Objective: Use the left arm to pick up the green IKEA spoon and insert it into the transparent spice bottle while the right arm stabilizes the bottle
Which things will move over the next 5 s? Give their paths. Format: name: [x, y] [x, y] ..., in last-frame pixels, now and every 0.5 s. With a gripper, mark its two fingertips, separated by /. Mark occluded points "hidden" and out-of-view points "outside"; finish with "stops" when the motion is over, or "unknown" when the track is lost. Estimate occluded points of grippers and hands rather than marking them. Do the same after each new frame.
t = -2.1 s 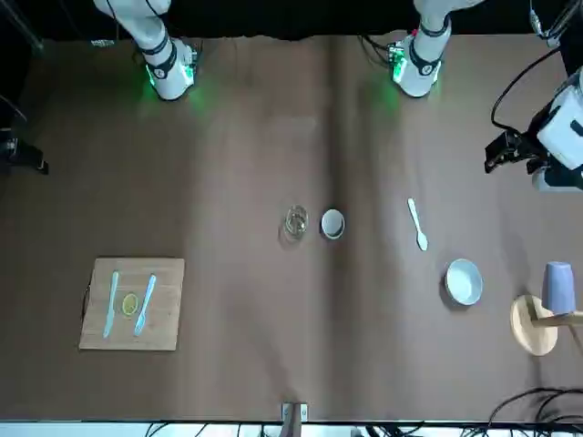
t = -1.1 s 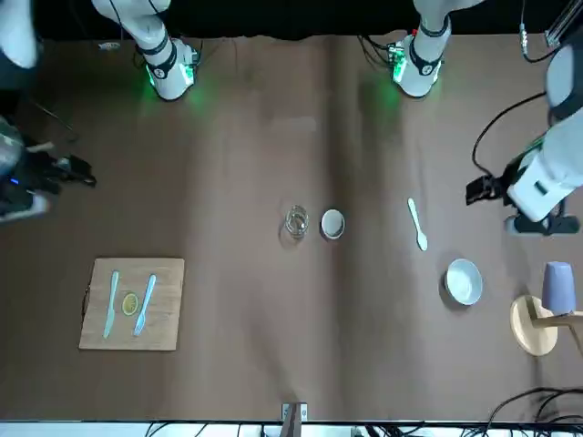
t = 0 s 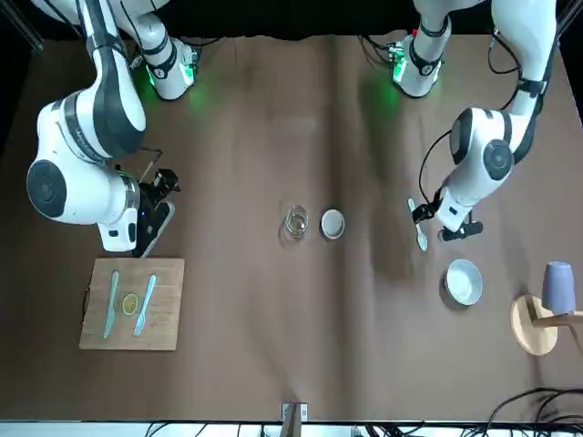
light green plastic spoon: [417, 225] [417, 225] [417, 225] [417, 225] [417, 225] [417, 225] [422, 223] [427, 221] [433, 218] [414, 205] [396, 194]
left gripper: [179, 189]/[162, 233] [187, 189]/[181, 234] [204, 196]/[207, 238] [226, 201]/[228, 239] [251, 197]/[249, 232] [266, 199]/[263, 233] [274, 204]/[271, 237] [281, 208]/[279, 242] [288, 212]/[286, 246] [291, 208]/[290, 241] [294, 204]/[294, 237]
right gripper: [434, 231]/[460, 224] [420, 230]/[443, 222] [411, 229]/[433, 221] [411, 229]/[431, 221] [414, 227]/[426, 223] [415, 225]/[422, 223] [420, 223]/[425, 221] [425, 221]/[430, 219] [430, 219]/[435, 217] [412, 203]/[416, 204] [394, 188]/[397, 192]

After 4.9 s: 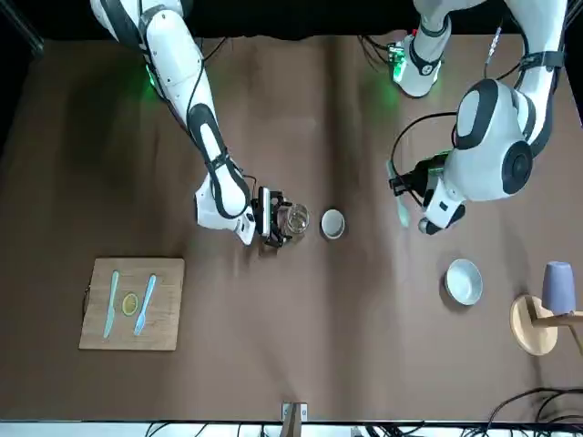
light green plastic spoon: [398, 194] [382, 192] [381, 188] [369, 185] [346, 191] [321, 202] [308, 208] [303, 209] [300, 208] stops
right gripper: [396, 188]/[400, 192] [380, 184]/[382, 188] [378, 181]/[381, 186] [366, 179]/[369, 183] [344, 187]/[346, 191] [319, 199]/[320, 204] [306, 205]/[307, 210] [301, 205]/[302, 210] [297, 203]/[298, 208] stops

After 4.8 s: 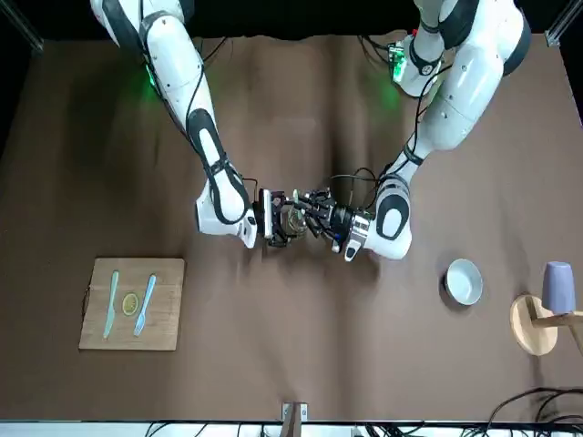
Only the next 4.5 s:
left gripper: [299, 203]/[299, 236] [299, 203]/[299, 236] [299, 203]/[299, 236] [298, 203]/[298, 237] [292, 205]/[293, 238] [277, 209]/[281, 242] [255, 212]/[258, 249] [214, 219]/[210, 255] [171, 227]/[158, 261] [127, 234]/[105, 267]
right gripper: [293, 202]/[294, 207] [293, 204]/[293, 208] [298, 197]/[293, 224] [302, 195]/[296, 230] [320, 204]/[309, 237] [352, 198]/[334, 228] [405, 196]/[397, 226] [433, 196]/[442, 217] [457, 196]/[483, 208] [481, 196]/[524, 198]

